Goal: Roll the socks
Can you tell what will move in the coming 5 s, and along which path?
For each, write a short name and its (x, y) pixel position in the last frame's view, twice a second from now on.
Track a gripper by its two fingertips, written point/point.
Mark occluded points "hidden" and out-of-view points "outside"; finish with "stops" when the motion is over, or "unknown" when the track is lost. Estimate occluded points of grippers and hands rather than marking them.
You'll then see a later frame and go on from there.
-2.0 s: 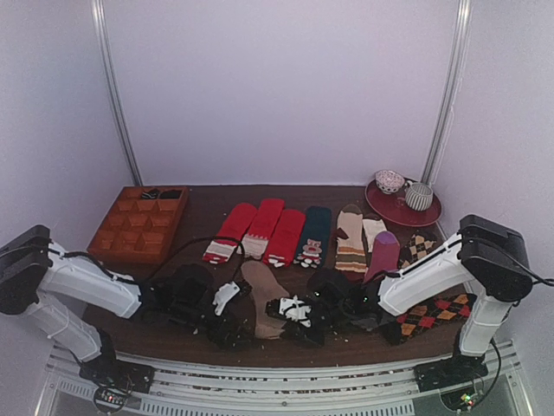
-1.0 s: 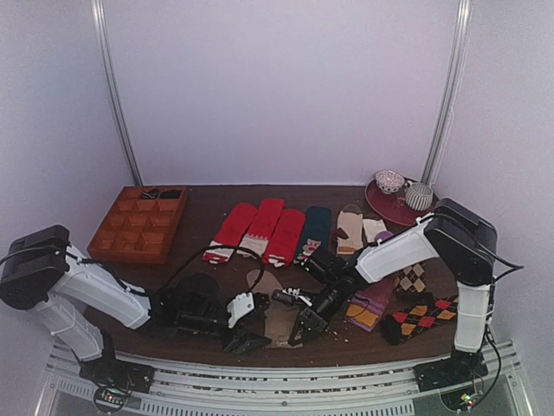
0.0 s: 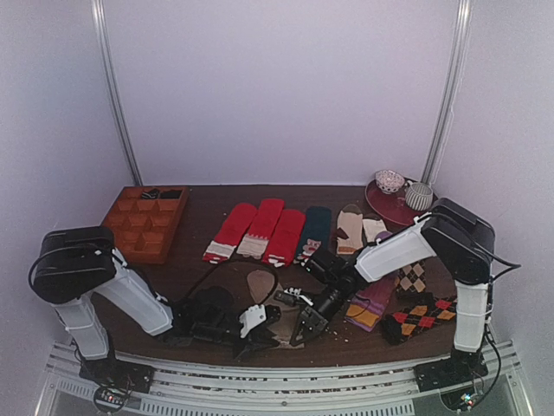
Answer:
left gripper: (278, 345)/(277, 338) (276, 343)/(278, 340) (269, 341)/(273, 337) (269, 341)/(272, 338) (264, 343)/(268, 338) (258, 345)/(262, 337) (247, 344)/(256, 338) (272, 345)/(272, 328) (280, 349)/(277, 331) (278, 348)/(276, 335) (274, 345)/(276, 340)

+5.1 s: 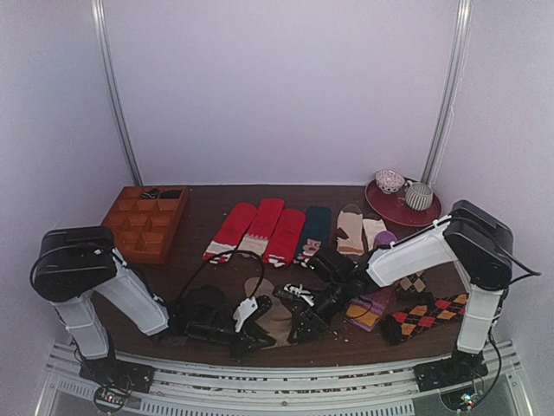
tan ribbed sock: (271, 314) (265, 315) (264, 314) (262, 314) (259, 315) (259, 321) (260, 325) (260, 326) (259, 327) (255, 328) (249, 330)
left gripper: (273, 344)/(276, 341) (267, 343)/(270, 340) (266, 344)/(270, 341) (264, 344)/(268, 341) (256, 353)/(261, 346) (248, 359)/(257, 353) (243, 364)/(253, 356) (249, 361)/(255, 352) (257, 357)/(261, 351) (257, 355)/(259, 352) (253, 356)/(256, 351)
right gripper: (288, 340)/(293, 343) (292, 332)/(303, 339) (281, 345)/(289, 353) (277, 345)/(285, 352) (270, 348)/(276, 354) (270, 349)/(275, 353) (270, 349)/(274, 353) (271, 349)/(275, 353) (272, 349)/(276, 353) (275, 348)/(280, 352) (277, 347)/(287, 352)

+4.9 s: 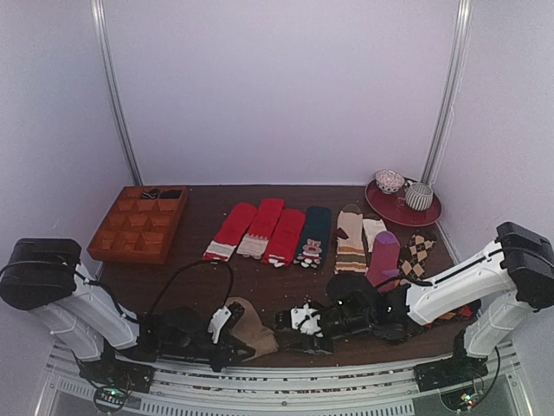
left gripper: (252, 355)/(255, 351) (252, 357)/(256, 352) (240, 359)/(244, 352) (224, 355)/(231, 345) (233, 365)/(243, 359) (246, 364)/(251, 354) (243, 365)/(251, 354) (250, 361)/(255, 352) (258, 355)/(261, 351) stops
right gripper: (279, 345)/(289, 350) (270, 352)/(278, 360) (264, 352)/(270, 358) (262, 349)/(266, 353) (259, 348)/(263, 351) (261, 349)/(266, 353) (263, 350)/(268, 353) (265, 348)/(270, 351) (264, 336)/(274, 338) (241, 314)/(252, 317) (241, 313)/(247, 316)

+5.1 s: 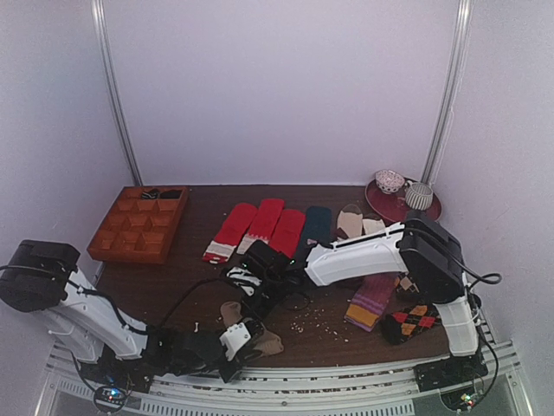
tan ribbed sock: (250, 331) (264, 325) (272, 324) (281, 333) (281, 334) (281, 334) (280, 334) (278, 334) (281, 332) stops
left gripper: (258, 354)/(261, 351) (264, 351)/(267, 348) (271, 347)/(274, 344) (281, 355)/(285, 350) (281, 356)/(285, 352) (282, 356)/(285, 352) (281, 357)/(284, 352) (273, 357)/(277, 351) (259, 362)/(269, 357) (264, 367)/(276, 362) (269, 361)/(277, 354)
right gripper: (241, 313)/(247, 316) (265, 307)/(270, 313) (274, 302)/(281, 310) (287, 309)/(298, 318) (297, 341)/(307, 345) (298, 347)/(298, 357) (295, 349)/(294, 357) (283, 353)/(287, 357) (287, 349)/(291, 353) stops

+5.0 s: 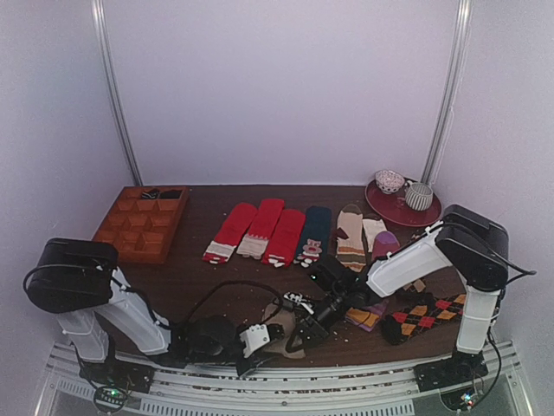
tan ribbed sock: (282, 332) (280, 329) (280, 328) (280, 328) (280, 329) (280, 329) (288, 329) (290, 330) (291, 329) (292, 327) (296, 328)
left gripper: (268, 361)/(277, 354) (276, 352)/(280, 348) (279, 349)/(282, 345) (279, 351)/(283, 347) (280, 355)/(284, 349) (263, 353)/(271, 346) (262, 359)/(270, 350) (264, 360)/(273, 349) (271, 352)/(281, 345) (284, 345)/(288, 340) (289, 346)/(293, 342)
right gripper: (287, 348)/(291, 352) (287, 347)/(291, 350) (294, 336)/(305, 342) (296, 343)/(300, 351) (290, 342)/(295, 348) (287, 341)/(292, 344) (293, 341)/(297, 345) (294, 342)/(299, 346) (295, 342)/(299, 345) (302, 324)/(311, 330) (303, 338)/(302, 347)

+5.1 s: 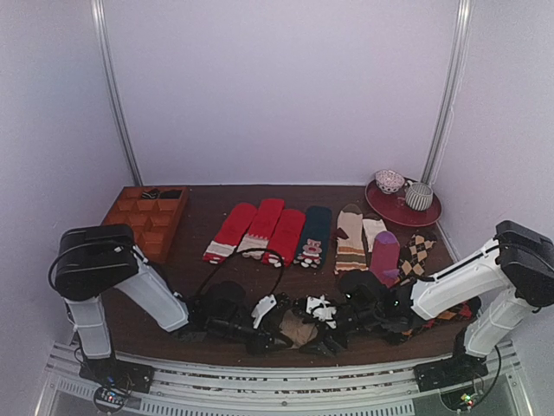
tan ribbed sock: (297, 328) (297, 329) (298, 330) (297, 332) (298, 332) (300, 331) (299, 331) (301, 330) (309, 329) (309, 328) (306, 325)
left gripper: (290, 347)/(293, 342) (285, 344)/(290, 339) (279, 341)/(287, 335) (279, 353)/(287, 345) (283, 351)/(290, 342) (292, 346)/(295, 341) (292, 345)/(296, 341) (294, 343)/(298, 340) (302, 341)/(307, 337) stops
right gripper: (303, 340)/(300, 349) (300, 340)/(301, 347) (298, 340)/(301, 344) (299, 341)/(303, 345) (298, 342)/(302, 346) (299, 343)/(304, 347) (303, 328)/(311, 333) (307, 316)/(318, 323) (310, 315)/(324, 324) (313, 332)/(314, 341) (309, 332)/(313, 338)

